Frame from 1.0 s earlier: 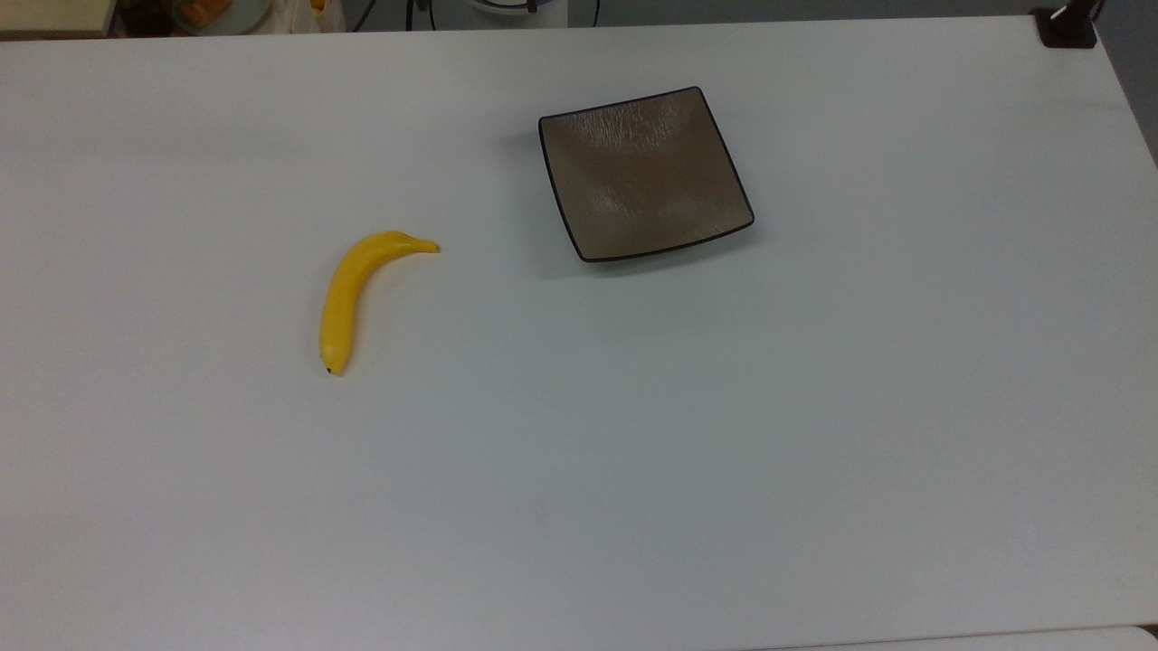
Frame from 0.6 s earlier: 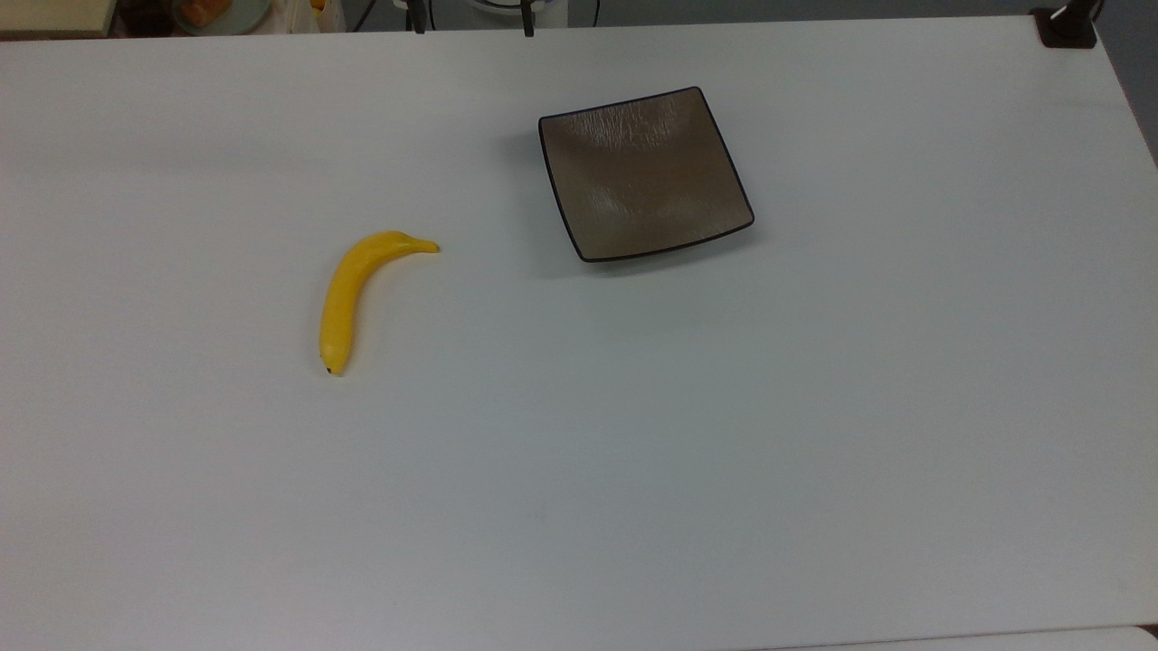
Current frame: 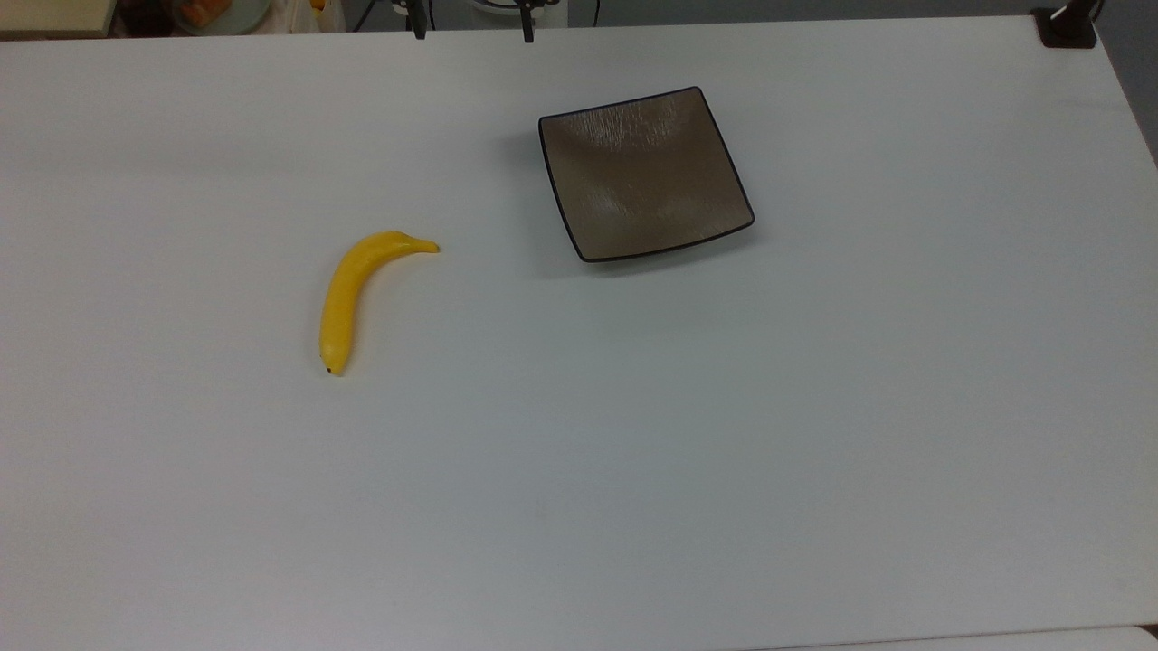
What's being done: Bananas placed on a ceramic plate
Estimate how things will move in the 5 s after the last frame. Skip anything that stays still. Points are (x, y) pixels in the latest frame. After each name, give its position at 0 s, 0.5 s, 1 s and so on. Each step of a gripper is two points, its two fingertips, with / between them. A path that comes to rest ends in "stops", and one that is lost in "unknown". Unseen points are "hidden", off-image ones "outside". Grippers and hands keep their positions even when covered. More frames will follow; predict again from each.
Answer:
yellow banana: (358, 288) (358, 288) (358, 288) (358, 288) (358, 288) (358, 288) (358, 288) (358, 288) (355, 289) (349, 260) (392, 176)
gripper: (425, 32)/(522, 34) (361, 74)/(457, 83) (307, 154)/(395, 171) (293, 212)/(373, 233) (304, 253)/(378, 274) (308, 274)/(381, 295) (314, 281)/(383, 300) (326, 287)/(370, 299) (335, 292)/(360, 298) (317, 278)/(342, 286) (356, 183)/(382, 188)

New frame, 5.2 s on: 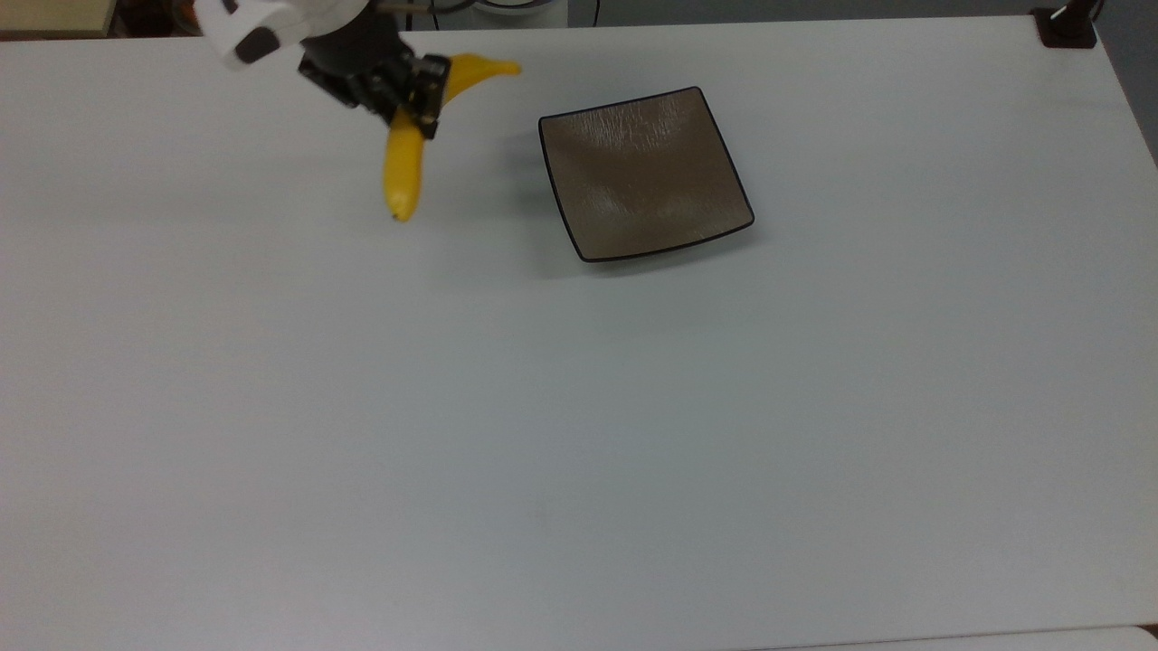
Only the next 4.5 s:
yellow banana: (429, 119) (522, 75) (574, 94) (612, 127) (637, 150) (642, 153) (645, 158) stops
gripper: (403, 128)/(430, 131) (497, 87)/(525, 87) (552, 100)/(578, 101) (594, 143)/(618, 146) (620, 160)/(644, 163) (624, 160)/(647, 163) (607, 157)/(657, 163) (567, 127)/(648, 134) (500, 55)/(596, 57) (436, 20)/(538, 23)

